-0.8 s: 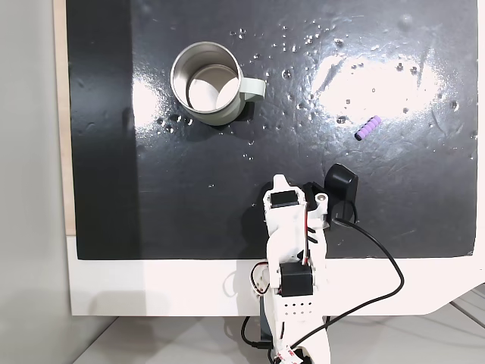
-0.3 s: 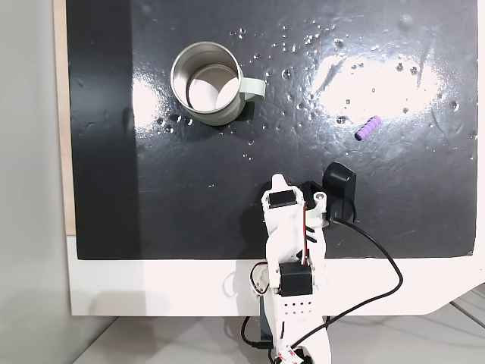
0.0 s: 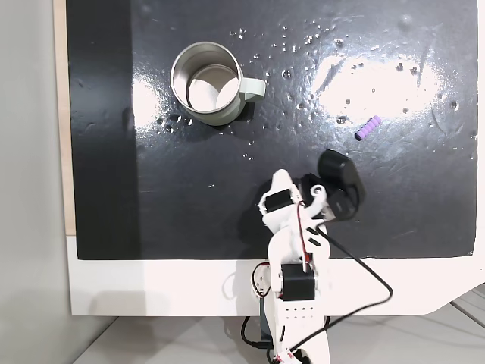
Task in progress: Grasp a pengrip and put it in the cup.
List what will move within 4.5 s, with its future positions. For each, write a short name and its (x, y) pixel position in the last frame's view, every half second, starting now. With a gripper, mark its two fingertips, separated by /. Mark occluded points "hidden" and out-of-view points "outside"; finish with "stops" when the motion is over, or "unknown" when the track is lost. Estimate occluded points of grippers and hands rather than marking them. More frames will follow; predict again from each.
purple pen grip: (368, 128) (368, 128) (368, 128) (368, 128) (368, 128) hidden hidden hidden (294, 120) (261, 102)
gripper: (288, 173)/(288, 173) (317, 159)/(317, 159) (345, 139)/(345, 139) (368, 127)/(368, 126) (388, 130)/(369, 113) (385, 131)/(367, 116) (382, 133)/(381, 132) (366, 122)/(366, 121) (302, 114)/(301, 112) (254, 86)/(253, 84)

